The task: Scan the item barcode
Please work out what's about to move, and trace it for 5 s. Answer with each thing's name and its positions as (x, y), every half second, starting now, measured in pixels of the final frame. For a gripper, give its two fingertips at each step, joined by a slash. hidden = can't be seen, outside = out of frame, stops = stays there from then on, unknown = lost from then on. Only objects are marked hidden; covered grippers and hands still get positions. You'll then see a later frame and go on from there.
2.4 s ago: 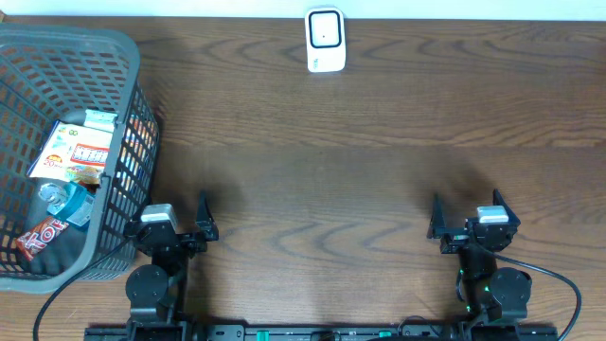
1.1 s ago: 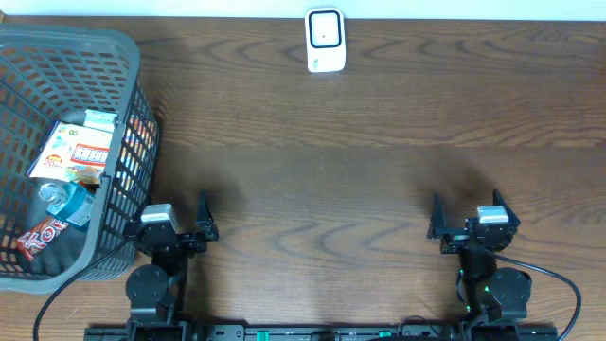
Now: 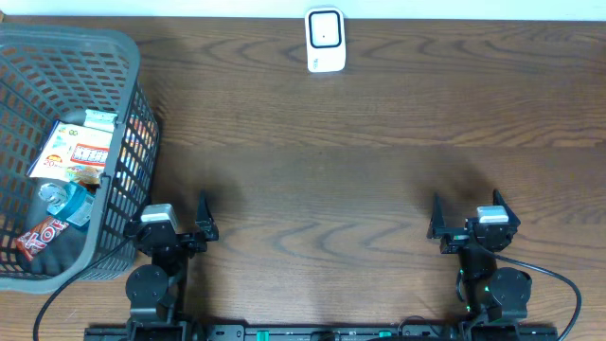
robot's left gripper: (151, 197)/(201, 192) (151, 197)/(201, 192) (151, 197)/(201, 192) (151, 197)/(201, 192) (151, 197)/(201, 192) (174, 193)/(221, 196) (178, 182)/(226, 189) (196, 169)/(242, 178) (181, 154)/(225, 148) (71, 137)/(120, 94) (41, 167)/(66, 112)

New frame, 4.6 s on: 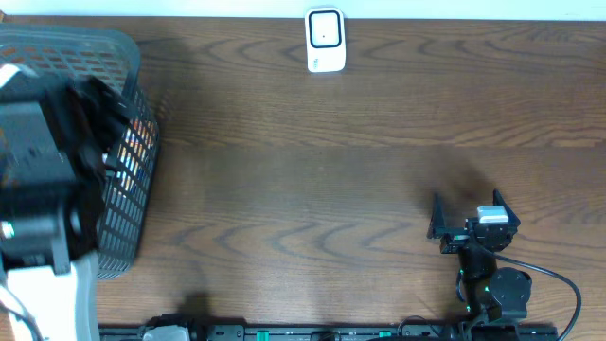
blue mouthwash bottle: hidden (69, 203) (69, 203) (69, 203) (69, 203) (69, 201) (70, 199) (70, 197) (54, 167) (100, 134) (193, 127)
robot's left gripper: (49, 139)/(93, 90) (49, 165)/(74, 112) (70, 214)/(56, 159) (67, 223)/(40, 180) (70, 226)/(47, 188) (80, 222)/(56, 186) (71, 213)/(63, 199) (59, 205)/(56, 190) (15, 190)/(8, 168) (78, 148)/(74, 126) (192, 124)/(202, 107)

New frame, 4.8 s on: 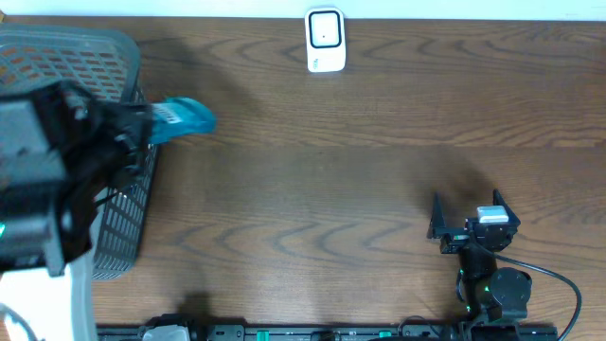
blue mouthwash bottle: (170, 120) (227, 137) (284, 155) (317, 163) stops
robot's left gripper: (146, 130)/(151, 110) (247, 130)/(261, 118) (302, 147)/(317, 141) (308, 157)/(321, 148) (300, 163)/(330, 139) (265, 129)/(315, 103) (34, 164)/(57, 100) (29, 219)/(18, 166) (57, 227)/(47, 189) (71, 237)/(59, 202) (64, 224)/(64, 222)

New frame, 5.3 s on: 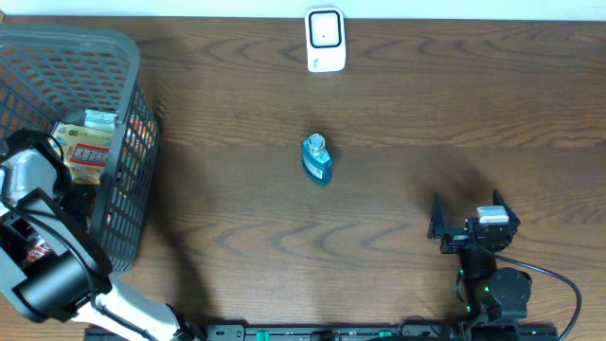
red chocolate bar: (59, 224) (40, 191) (101, 135) (190, 130) (299, 157) (360, 184) (349, 195) stops
robot's left gripper: (71, 233)/(71, 231) (26, 195)/(25, 193) (70, 120)/(70, 119) (238, 111)/(240, 110) (352, 139)/(354, 140) (361, 178)/(363, 179) (347, 182)/(366, 188) (336, 184)/(361, 193) (195, 119)/(248, 113) (4, 167)/(22, 114) (56, 178)/(63, 135)

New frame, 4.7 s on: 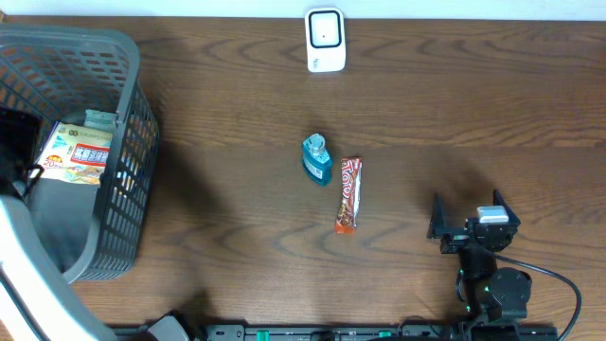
pale yellow snack bag: (85, 157) (85, 157) (86, 157) (84, 157) (62, 152) (106, 141) (177, 137) (236, 141) (263, 161) (278, 164) (279, 165)
robot's left gripper: (17, 173)/(26, 122) (69, 184)/(77, 144) (83, 192)/(92, 155) (88, 168)/(89, 166) (42, 153)/(42, 150) (41, 113)/(42, 110) (192, 117)/(195, 116) (223, 135)/(225, 134) (255, 162)/(257, 161) (269, 160)/(271, 159) (253, 173)/(286, 154)

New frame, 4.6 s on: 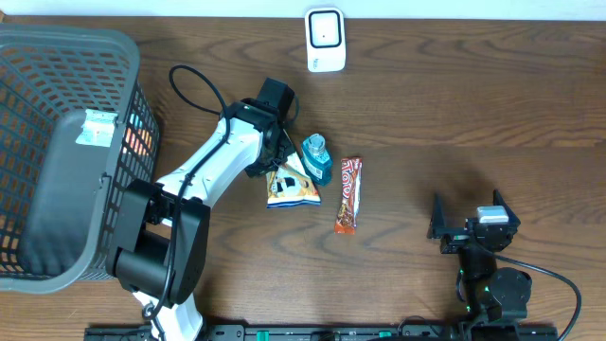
mint green wipes packet: (100, 129) (100, 129) (100, 129) (100, 129) (100, 129) (100, 129) (98, 131) (86, 144) (74, 157) (57, 142) (38, 121)
small orange packet: (137, 139) hidden hidden (137, 139) (137, 139) (137, 139) (136, 142) (132, 153) (127, 165) (124, 168) (122, 168)
robot's left gripper: (268, 163)/(275, 158) (250, 171)/(284, 151) (213, 129)/(259, 107) (82, 110)/(126, 67) (6, 144)/(36, 89) (52, 152)/(72, 108) (84, 158)/(102, 120) (95, 142)/(97, 139) (63, 164)/(65, 162) (31, 168)/(32, 165) (5, 133)/(5, 130)

